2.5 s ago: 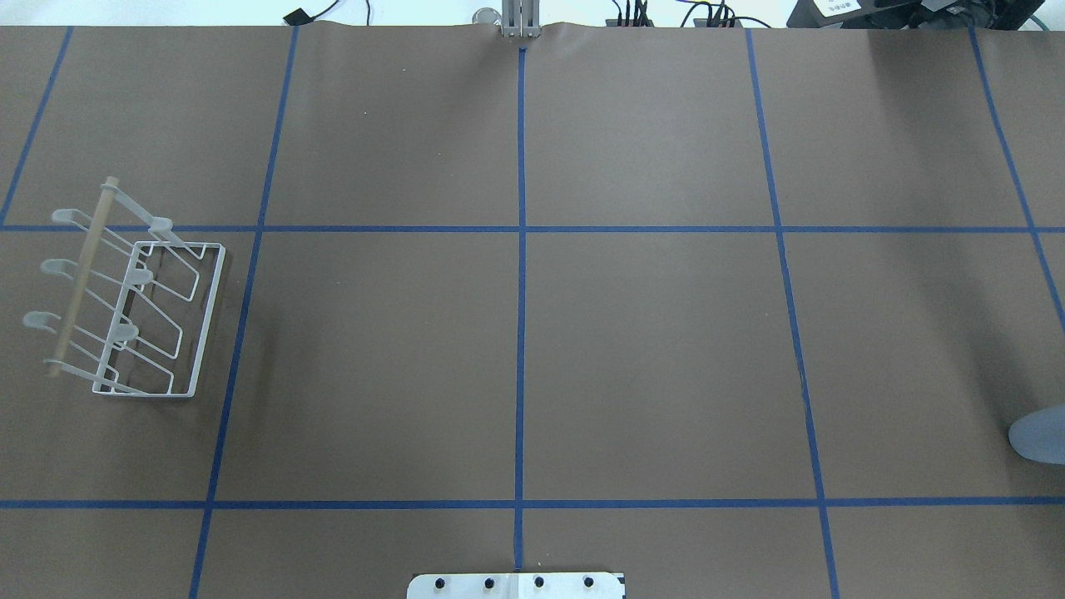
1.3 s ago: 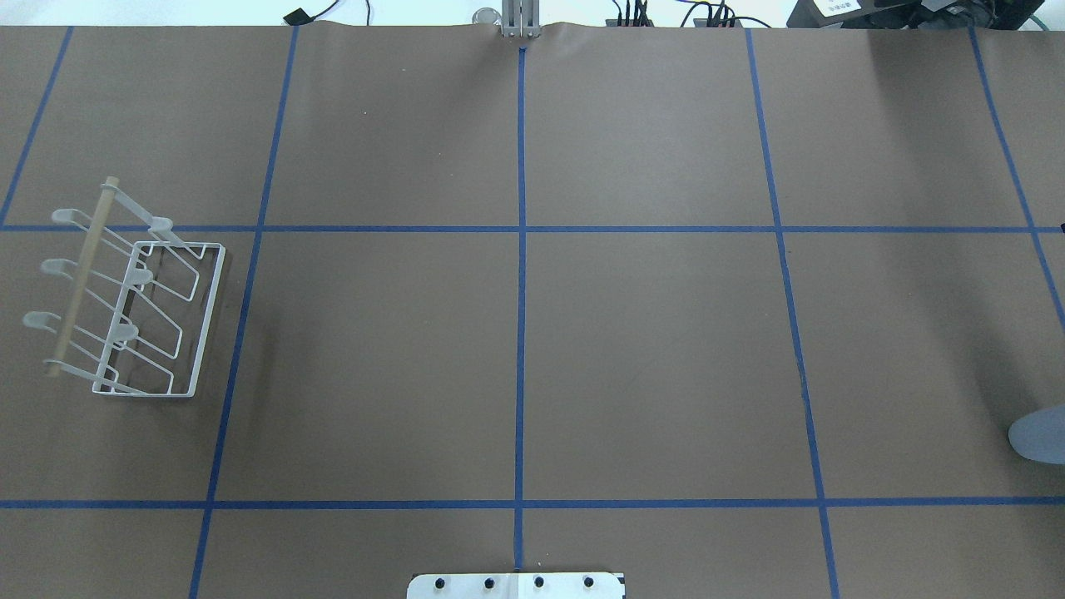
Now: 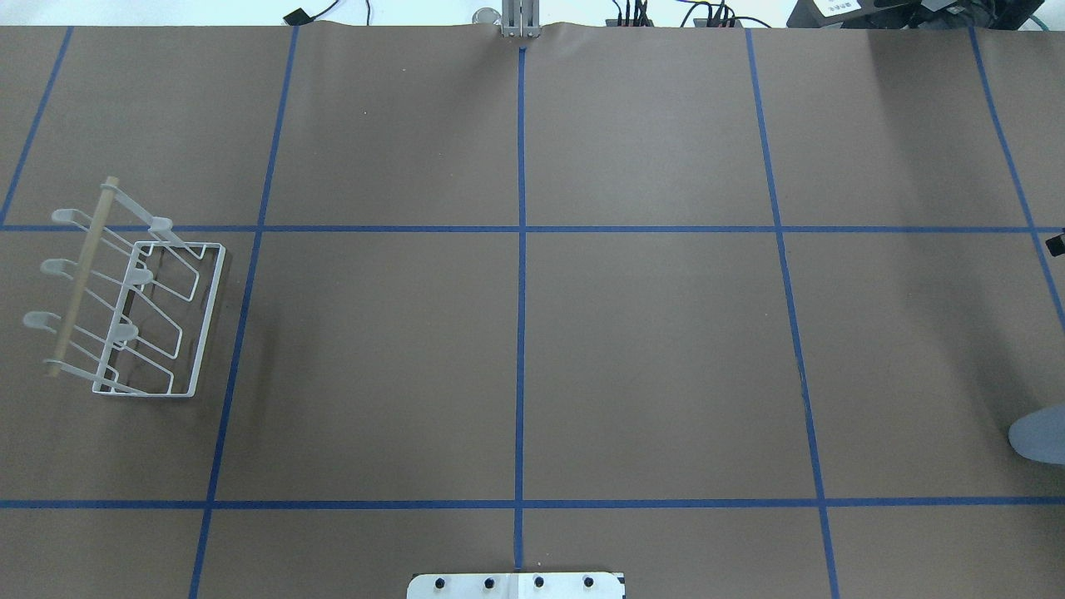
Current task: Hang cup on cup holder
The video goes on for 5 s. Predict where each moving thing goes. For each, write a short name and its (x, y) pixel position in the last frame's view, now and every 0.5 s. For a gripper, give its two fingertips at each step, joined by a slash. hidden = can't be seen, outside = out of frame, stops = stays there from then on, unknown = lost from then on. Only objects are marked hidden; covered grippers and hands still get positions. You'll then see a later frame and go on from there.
light blue cup: (1048, 434) (1048, 434) (1048, 434) (1048, 434) (1048, 434) (1048, 434) (1048, 434) (1047, 421) (1045, 407) (994, 316) (885, 188)
robot's left gripper: outside outside outside outside outside outside outside outside outside outside (64, 146)/(122, 139)
robot's right gripper: (1052, 249)/outside outside outside outside outside outside outside outside outside (1026, 310)/(1028, 310) (913, 191)/(915, 192)

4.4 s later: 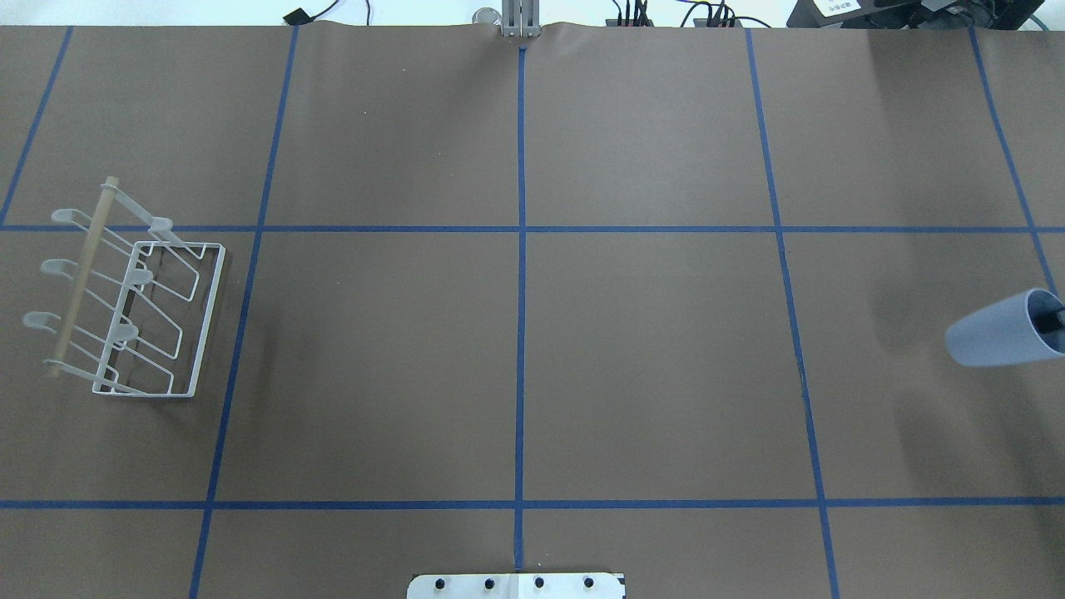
light blue cup: (1005, 329) (896, 201) (837, 131) (756, 124) (673, 132) (609, 143) (564, 174) (536, 196) (515, 207) stops
robot's left gripper: outside (52, 150)/(110, 143) (130, 131)/(190, 120) (168, 127)/(228, 112) (240, 132)/(290, 104) (299, 129)/(336, 86) (346, 155)/(375, 102) (390, 186)/(413, 129) (415, 189)/(433, 120) (426, 197)/(437, 121) (454, 219)/(459, 141)
robot's right gripper: (1038, 324)/(1040, 324) (922, 200)/(924, 200) (864, 137)/(867, 139) (781, 140)/(783, 142) (696, 151)/(698, 153) (638, 167)/(639, 169) (592, 202)/(593, 204) (565, 222)/(566, 225) (542, 233)/(543, 236) (538, 232)/(538, 235) (536, 244)/(536, 247)

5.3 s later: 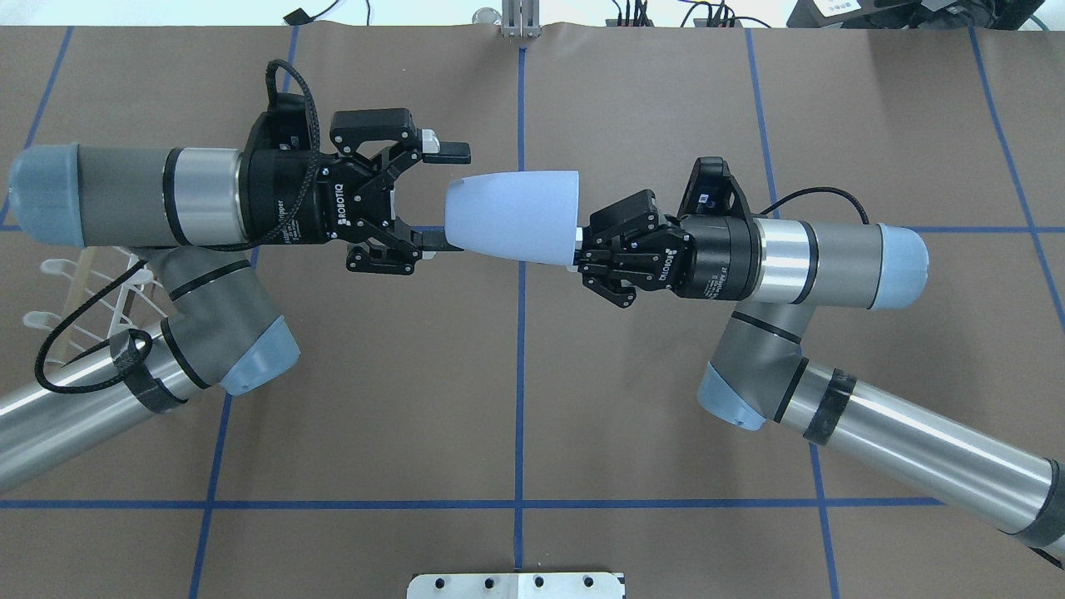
light blue cup: (514, 216) (514, 222) (515, 226) (516, 229) (498, 209) (480, 187) (433, 146) (348, 106) (261, 129) (178, 185) (156, 209)
robot's left gripper: (462, 234)/(466, 156) (466, 247)/(469, 169) (473, 253)/(476, 178) (479, 255)/(482, 189) (480, 257)/(483, 198) (464, 232)/(464, 179) (405, 154)/(416, 115) (299, 105)/(326, 77) (220, 117)/(270, 108) (129, 159)/(192, 169) (110, 180)/(171, 194)
robot's right gripper: (536, 247)/(536, 250) (536, 253)/(535, 256) (536, 258)/(535, 261) (535, 256)/(534, 261) (575, 225)/(564, 271) (663, 199)/(646, 245) (735, 186)/(740, 201) (814, 136)/(845, 139) (904, 133)/(950, 119) (978, 140)/(1027, 121) (985, 156)/(1037, 139)

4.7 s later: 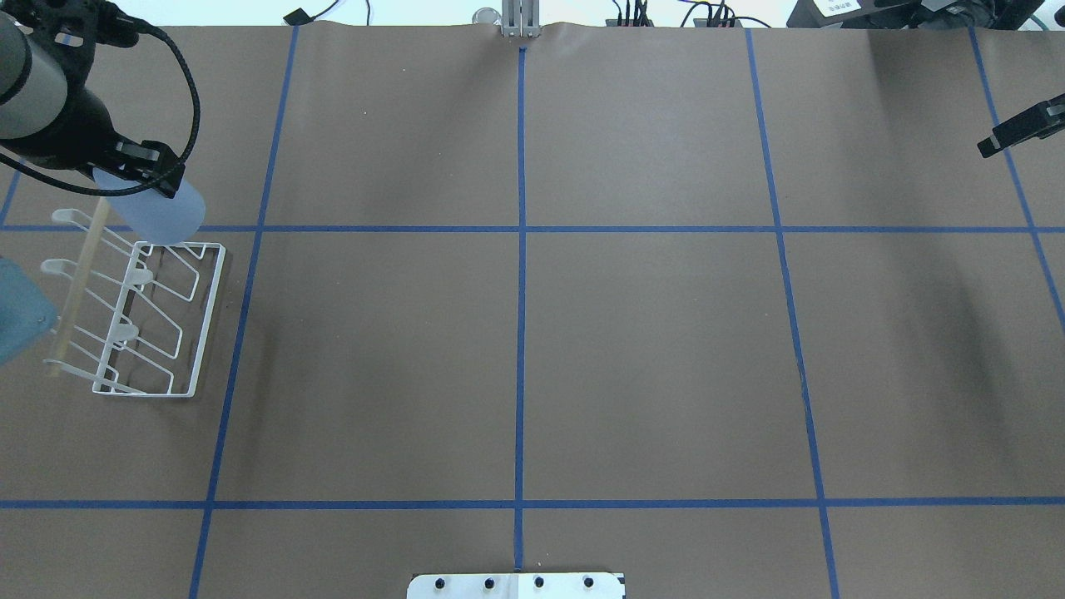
light blue cup: (153, 201) (158, 214) (158, 218) (156, 223) (155, 226) (157, 227) (182, 242) stops
robot's left gripper: (108, 172)/(171, 187) (115, 188)/(175, 199) (117, 192)/(175, 202) (118, 194)/(175, 204) (117, 203)/(173, 212) (122, 205)/(176, 214) (127, 212)/(182, 220) (112, 195)/(183, 206) (14, 140)/(83, 163) outside outside
robot's right gripper: (982, 150)/(1033, 132) (984, 160)/(1036, 144) (981, 162)/(1032, 147) (981, 163)/(1032, 148) (981, 165)/(1032, 149) (978, 167)/(1029, 151) (977, 167)/(1028, 152) (975, 164)/(1026, 149) (978, 142)/(1036, 131) (1036, 155)/outside outside

